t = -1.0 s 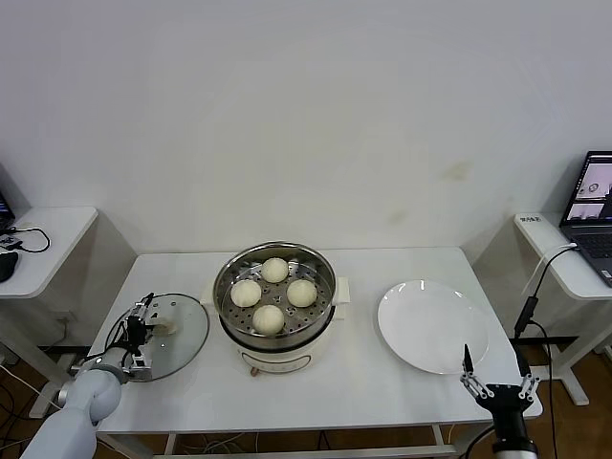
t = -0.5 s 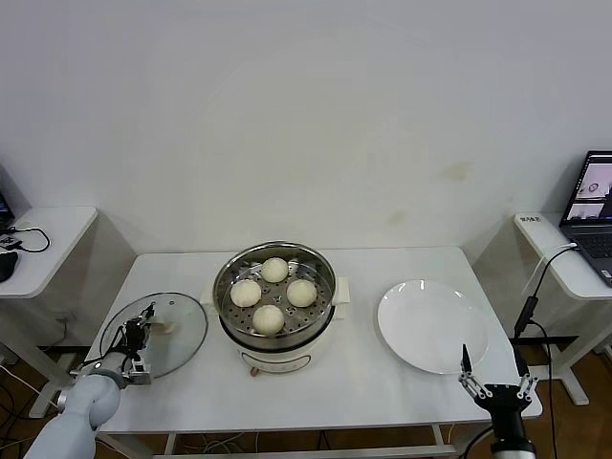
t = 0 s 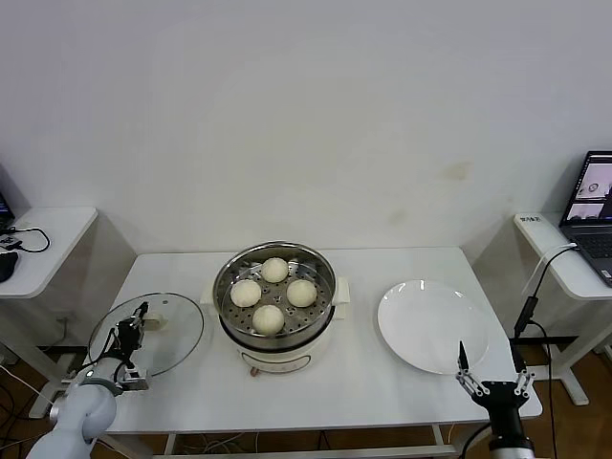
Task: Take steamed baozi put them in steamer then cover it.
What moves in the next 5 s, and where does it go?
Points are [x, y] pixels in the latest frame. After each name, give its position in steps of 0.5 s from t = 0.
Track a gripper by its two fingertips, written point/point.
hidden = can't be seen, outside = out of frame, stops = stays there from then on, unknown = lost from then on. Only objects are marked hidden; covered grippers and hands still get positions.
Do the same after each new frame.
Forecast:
glass lid with cream handle: [146, 336] [114, 329] [160, 310] [207, 291] [248, 278] [268, 288] [275, 290] stops
robot's left gripper: [147, 305]/[147, 307] [113, 295]/[114, 297] [119, 265]/[121, 267] [188, 249]/[189, 252] [243, 239]/[244, 242] [267, 250]/[268, 252] [274, 254]/[275, 257] [273, 248]/[275, 263] [265, 250]/[270, 280] [225, 277]/[251, 305] [148, 332]/[196, 342]
robot's right gripper: [513, 343]/[466, 341] [502, 337]/[456, 338] [493, 336]/[448, 338] [483, 340]/[438, 342] [467, 342]/[425, 345] [464, 343]/[422, 347] [463, 344]/[421, 348] [460, 345]/[418, 349] [459, 347]/[417, 352] [457, 348]/[416, 354] [445, 357]/[405, 366]

